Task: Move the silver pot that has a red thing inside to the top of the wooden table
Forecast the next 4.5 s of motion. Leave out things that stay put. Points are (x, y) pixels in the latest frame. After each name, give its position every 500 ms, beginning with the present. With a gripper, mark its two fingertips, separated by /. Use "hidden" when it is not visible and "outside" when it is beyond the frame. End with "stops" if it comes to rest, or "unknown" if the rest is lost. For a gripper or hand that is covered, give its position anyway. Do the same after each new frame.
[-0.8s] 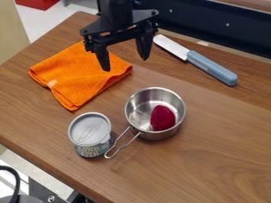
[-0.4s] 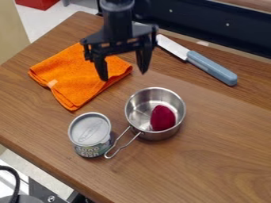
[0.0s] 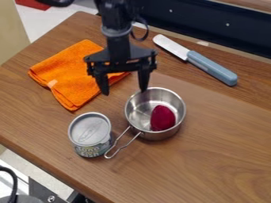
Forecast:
silver pot with wire handle: (154, 114) (154, 114) (156, 113) (162, 108) (167, 104) (203, 90) (218, 83) (213, 90) (210, 94) (210, 96)
dark red toy vegetable: (163, 118) (163, 118) (165, 116) (171, 110) (177, 103) (213, 90) (227, 83) (222, 90) (220, 94) (219, 95)
black robot gripper: (106, 95)/(143, 92) (108, 106)/(143, 103) (115, 112)/(143, 110) (126, 111)/(144, 109) (138, 110)/(145, 107) (173, 101)/(181, 96) (188, 96)/(196, 90) (186, 102)/(194, 97) (183, 106)/(192, 101) (180, 108)/(193, 103)

